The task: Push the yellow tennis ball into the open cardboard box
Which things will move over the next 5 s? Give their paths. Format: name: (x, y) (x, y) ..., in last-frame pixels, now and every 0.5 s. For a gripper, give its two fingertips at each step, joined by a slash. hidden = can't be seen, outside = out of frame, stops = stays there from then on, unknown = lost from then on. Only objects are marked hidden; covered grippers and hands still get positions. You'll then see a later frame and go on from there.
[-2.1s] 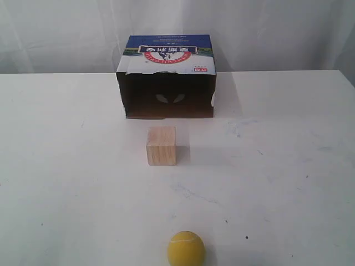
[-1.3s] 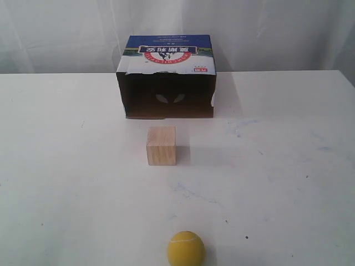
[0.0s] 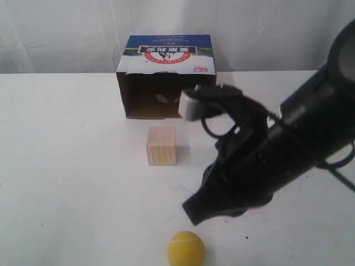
yellow tennis ball: (186, 250) (186, 250) (186, 250) (186, 250) (186, 250) (184, 248) (184, 242) hidden hidden hidden hidden
robot's right gripper: (196, 211)/(196, 211) (172, 254)/(172, 254) (177, 261)/(177, 261) (185, 251)/(185, 251) (185, 251)/(185, 251) (183, 251)/(183, 251) (180, 229)/(180, 229) (179, 198)/(179, 198) outside outside outside

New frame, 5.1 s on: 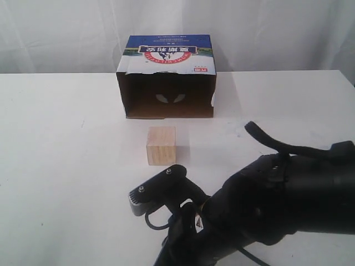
yellow tennis ball: hidden (194, 231) (204, 230) hidden hidden (233, 215) (241, 193) (242, 167) (240, 145) (235, 143) (235, 142)
robot's right gripper: (170, 264)/(170, 264) (190, 217)/(190, 217) (198, 181)/(198, 181) (207, 265)/(207, 265) (218, 227)/(218, 227) (227, 187)/(227, 187) (247, 181)/(247, 181) (241, 156)/(241, 156) (233, 131)/(233, 131) (216, 135)/(216, 135) (222, 101)/(222, 101)

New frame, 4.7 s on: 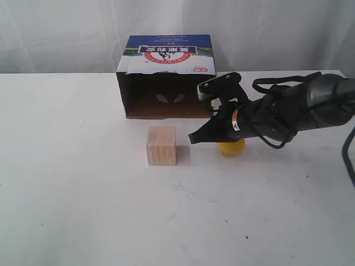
yellow tennis ball: (231, 143) (237, 141) (231, 139) (232, 135) (233, 132) (231, 124) (223, 116) (225, 117) (222, 116) stops
robot's right gripper: (211, 131)/(211, 131) (240, 133)/(240, 133) (226, 131)/(226, 131) (209, 119)/(209, 119) (227, 102)/(227, 102) (240, 104)/(240, 104) (226, 109)/(226, 109) (216, 100)/(216, 100) (225, 85)/(225, 85) (217, 96)/(217, 96) (201, 109)/(201, 109)

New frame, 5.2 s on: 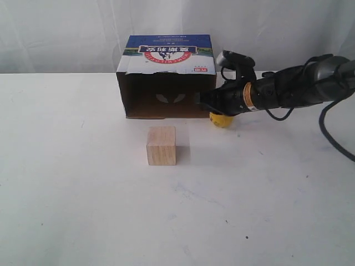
yellow tennis ball: (221, 115) (221, 115) (216, 116) (208, 119) (213, 117) (218, 116) (217, 117) (207, 119) (207, 119) (204, 118) (200, 116)
robot's right gripper: (202, 104)/(202, 104) (229, 103)/(229, 103) (214, 106)/(214, 106) (200, 113)/(200, 113) (199, 110)/(199, 110) (224, 107)/(224, 107) (222, 105)/(222, 105) (201, 111)/(201, 111) (202, 109)/(202, 109) (199, 104)/(199, 104) (190, 103)/(190, 103)

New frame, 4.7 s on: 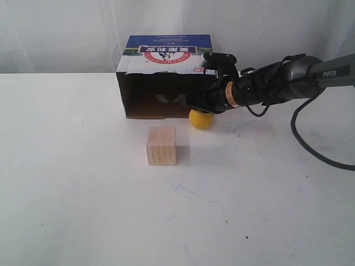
yellow tennis ball: (201, 117) (200, 116) (200, 116) (200, 118) (196, 122) (190, 124) (186, 109) (186, 93) (180, 81) (170, 73) (159, 71)
robot's right gripper: (192, 107)/(192, 107) (189, 103)/(189, 103) (188, 88)/(188, 88) (187, 101)/(187, 101) (200, 128)/(200, 128) (194, 148)/(194, 148) (185, 97)/(185, 97) (175, 111)/(175, 111) (188, 127)/(188, 127) (348, 37)/(348, 37) (305, 143)/(305, 143)

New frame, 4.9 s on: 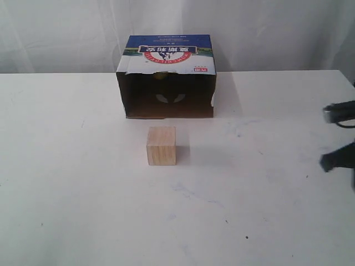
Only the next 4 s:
yellow tennis ball: (160, 70) (156, 71) (152, 72) (153, 72) (163, 73) (169, 74) (167, 75) (161, 73) (154, 71)
robot's right gripper: (349, 188)/(349, 188) outside outside outside outside outside stops

